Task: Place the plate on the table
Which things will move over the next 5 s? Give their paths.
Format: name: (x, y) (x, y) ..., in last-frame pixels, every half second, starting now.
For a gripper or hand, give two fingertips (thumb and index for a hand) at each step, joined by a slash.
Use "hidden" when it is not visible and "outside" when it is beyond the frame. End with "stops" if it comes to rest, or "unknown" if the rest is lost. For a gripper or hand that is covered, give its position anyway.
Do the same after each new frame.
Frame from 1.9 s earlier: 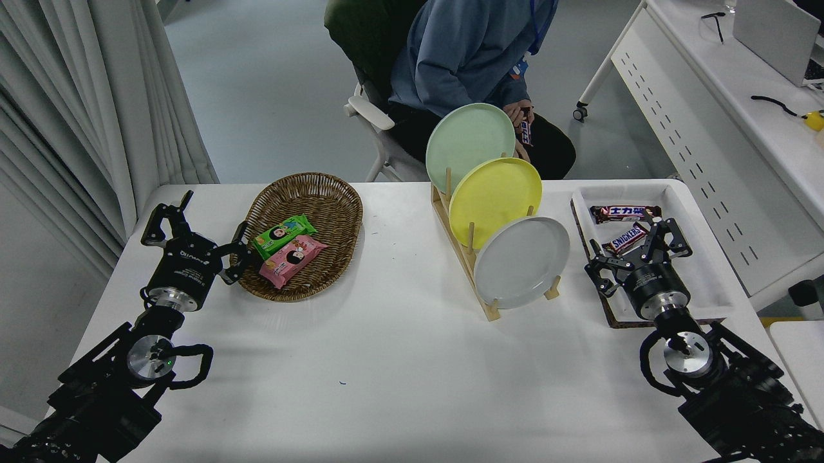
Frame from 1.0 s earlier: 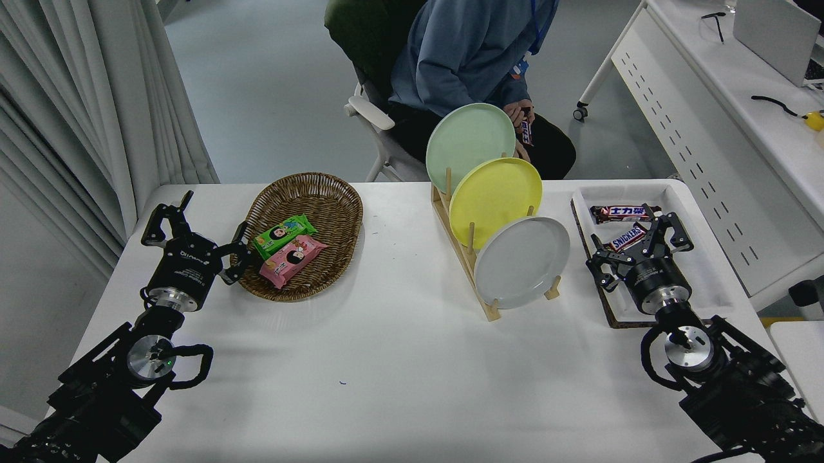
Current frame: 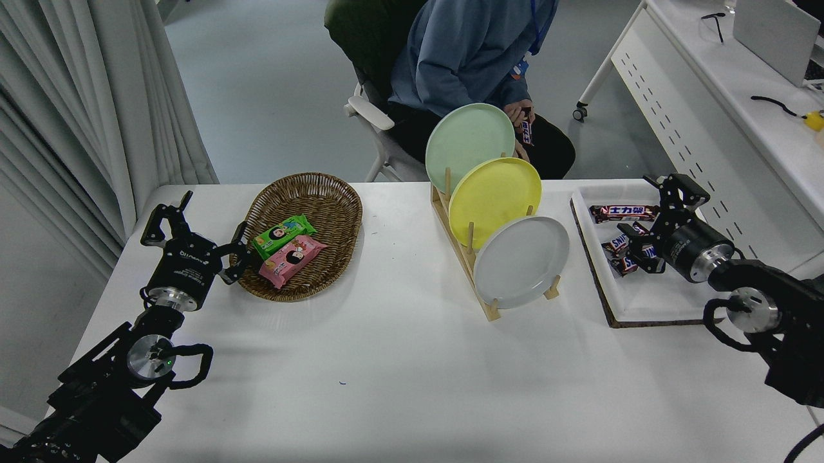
right gripper: (619, 225)/(645, 176) (604, 245)/(618, 197) (594, 267)/(592, 209) (566, 260)/(569, 201) (549, 253)/(553, 194) (543, 247)/(546, 188) (536, 239)/(539, 181) (528, 235)/(531, 178) (523, 236)/(527, 185) (514, 231)/(517, 197) (510, 229)/(512, 205)
left hand: (523, 147)/(529, 162) (523, 147)/(529, 162) (523, 147)/(529, 162) (523, 147)/(529, 162) (523, 147)/(529, 162) (523, 147)/(529, 162) (536, 124)/(546, 136) (544, 111)/(554, 126) (525, 141)/(531, 155) (521, 145)/(528, 158) (566, 65)/(571, 74)

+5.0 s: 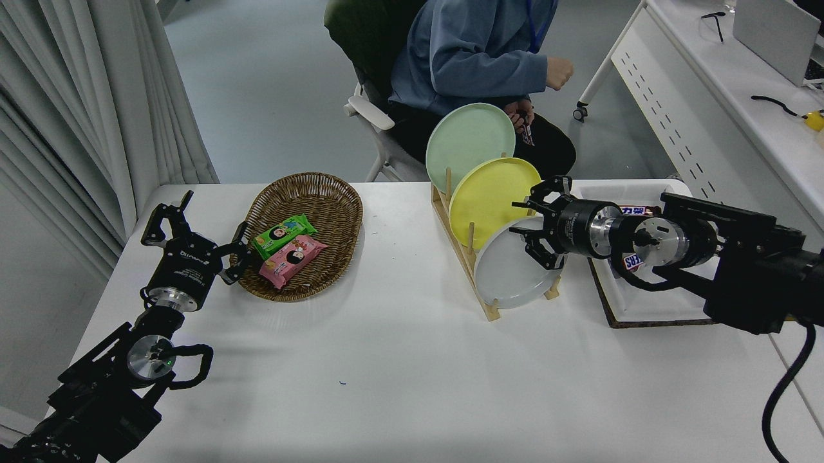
grey plate: (521, 262) (521, 262) (521, 262) (521, 262) (521, 262) (521, 262) (521, 263) (516, 264) (515, 263) (518, 241) (511, 226)
right gripper: (510, 229)/(512, 205) (509, 230)/(511, 210) (507, 230)/(510, 213) (511, 229)/(512, 212) (514, 226)/(514, 211) (515, 225)/(515, 212) (515, 225)/(515, 215) (514, 223)/(514, 215) (513, 220)/(513, 214) (521, 194)/(521, 188) (521, 177)/(521, 170)
left hand: (566, 63)/(572, 72) (527, 146)/(535, 164) (527, 150)/(534, 165) (527, 150)/(534, 165) (527, 150)/(534, 165) (527, 150)/(534, 165) (527, 150)/(534, 165) (527, 152)/(535, 166) (528, 153)/(536, 167) (536, 145)/(550, 153) (532, 135)/(538, 143)

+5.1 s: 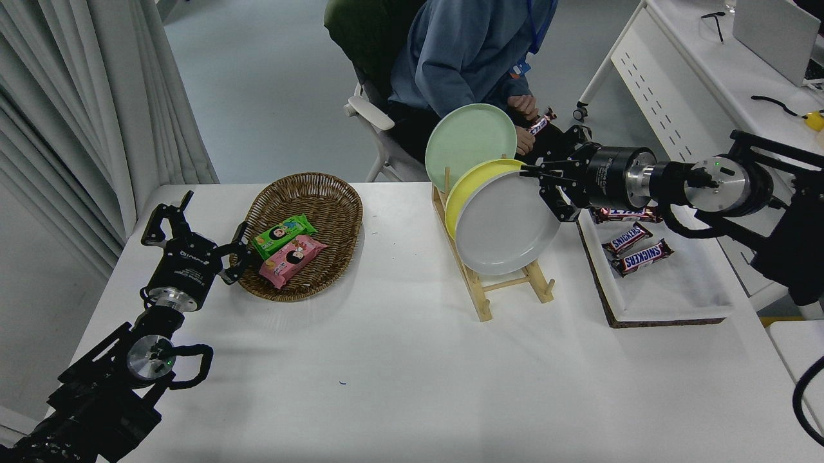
grey plate: (509, 224) (489, 248) (472, 300) (438, 340) (410, 349) (396, 376) (400, 382) (404, 374) (409, 378) stops
brown Snickers bar: (539, 125) (530, 132) (531, 136) (531, 147) (533, 145) (531, 151) (532, 151) (536, 158) (539, 145) stops
right gripper: (520, 174)/(520, 167) (505, 193)/(506, 187) (488, 243)/(491, 237) (458, 283)/(461, 278) (437, 300)/(441, 295) (426, 331)/(429, 325) (433, 342)/(437, 337) (439, 337)/(442, 332) (443, 342)/(447, 338) (438, 348)/(440, 342) (414, 344)/(415, 324)
left hand: (530, 132)/(533, 141) (534, 130)/(540, 141) (531, 132)/(543, 145) (531, 141)/(535, 153) (530, 143)/(539, 156) (533, 143)/(537, 160) (533, 145)/(539, 161) (533, 144)/(534, 163) (534, 138)/(546, 149) stops

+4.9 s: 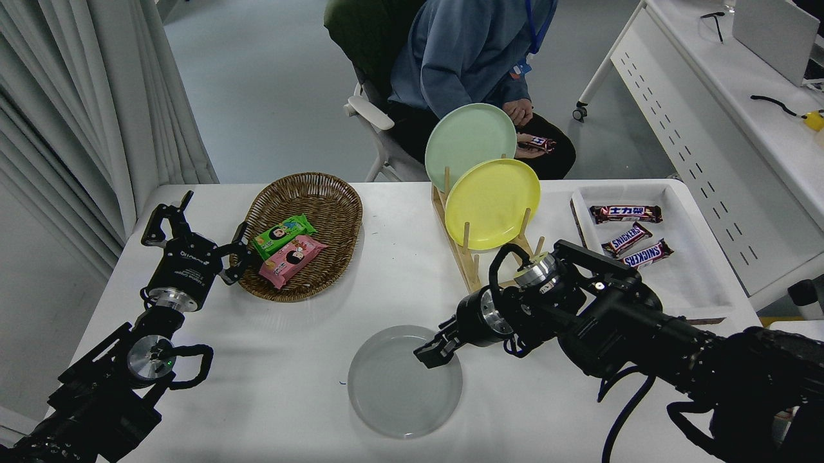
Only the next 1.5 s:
right gripper: (420, 359)/(415, 351) (397, 297)/(415, 241) (453, 198)/(485, 141) (487, 139)/(528, 82)

